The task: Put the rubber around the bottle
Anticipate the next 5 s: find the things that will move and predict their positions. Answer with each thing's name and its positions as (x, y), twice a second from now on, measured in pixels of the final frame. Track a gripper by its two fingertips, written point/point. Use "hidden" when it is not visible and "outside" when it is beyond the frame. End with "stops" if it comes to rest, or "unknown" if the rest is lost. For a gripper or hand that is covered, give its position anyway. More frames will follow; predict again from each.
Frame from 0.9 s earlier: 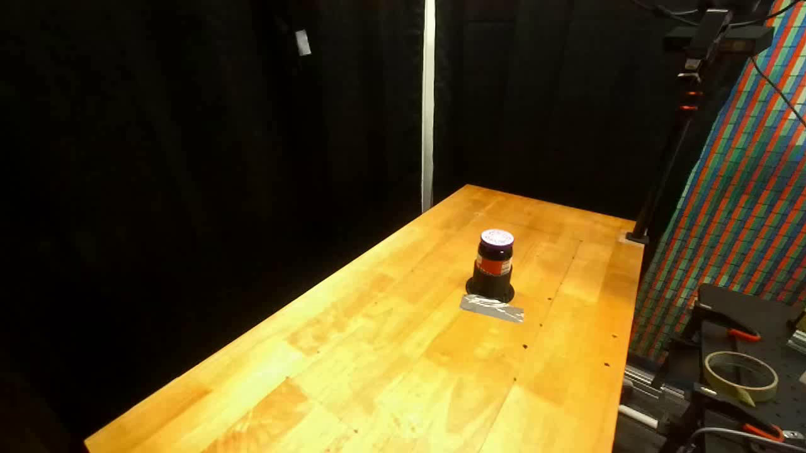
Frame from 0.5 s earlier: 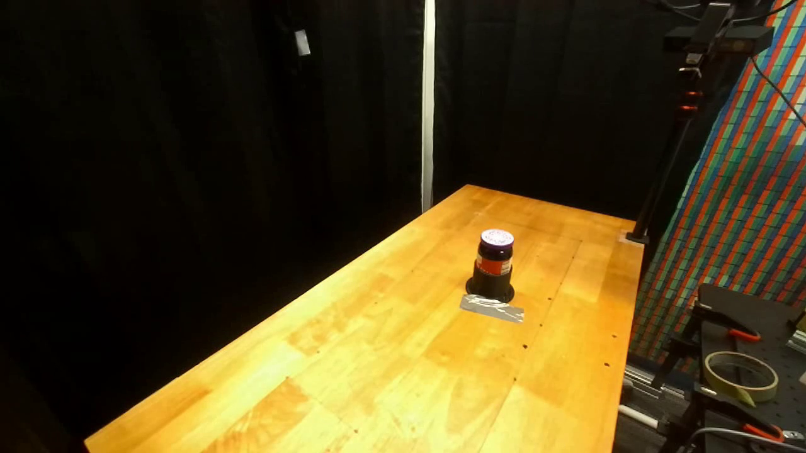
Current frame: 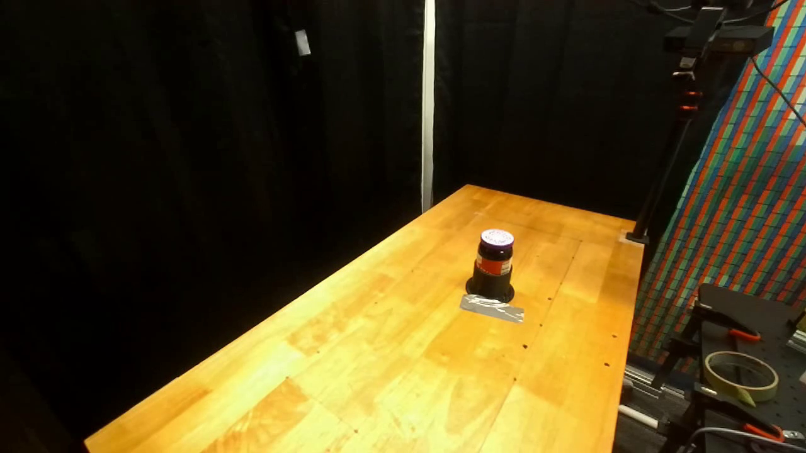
thin rubber band: (683, 76) (592, 99) (555, 138) (521, 178) (492, 214) (493, 223) (493, 232) (498, 238) (506, 244) (506, 250) (501, 253)
gripper: (682, 85)/(677, 84) (592, 102)/(589, 109) (522, 140)/(513, 152) (506, 181)/(495, 197) (500, 207)/(485, 228) (490, 225)/(475, 247) (497, 228)/(481, 251) (509, 231)/(494, 253) (517, 237)/(501, 258) (522, 240)/(510, 260) (518, 256)/(515, 264)

